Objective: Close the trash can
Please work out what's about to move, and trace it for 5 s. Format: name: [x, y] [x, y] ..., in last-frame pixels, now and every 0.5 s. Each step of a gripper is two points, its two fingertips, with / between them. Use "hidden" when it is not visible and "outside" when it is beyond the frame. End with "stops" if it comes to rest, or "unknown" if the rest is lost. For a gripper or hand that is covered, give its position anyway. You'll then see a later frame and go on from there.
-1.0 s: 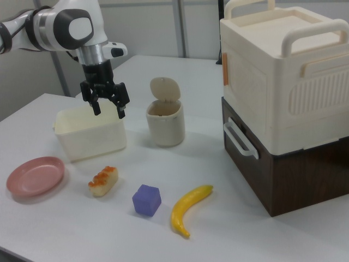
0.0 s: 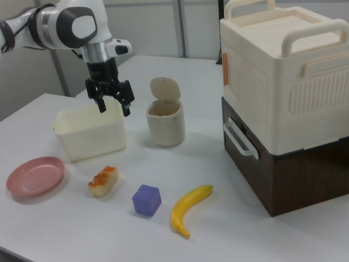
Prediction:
beige trash can lid: [165, 90] [165, 90] [165, 90] [165, 90] [165, 90] [165, 90] [165, 91] [164, 92] [164, 102] [164, 108] [164, 108]
gripper: [127, 115]/[105, 111] [127, 114]/[105, 111] [128, 113]/[107, 110] [124, 112]/[114, 110] [140, 90]/[139, 89] [161, 62]/[160, 62] [166, 63]/[166, 63] [166, 80]/[166, 80] [166, 104]/[166, 104] [165, 107]/[165, 107] [166, 98]/[161, 97]

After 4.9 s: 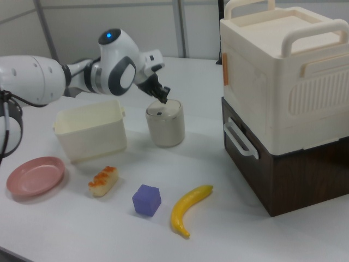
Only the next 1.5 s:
gripper: [166, 102]/[165, 102] [151, 106]/[134, 102] [128, 109]/[106, 104] [124, 114]/[102, 109]

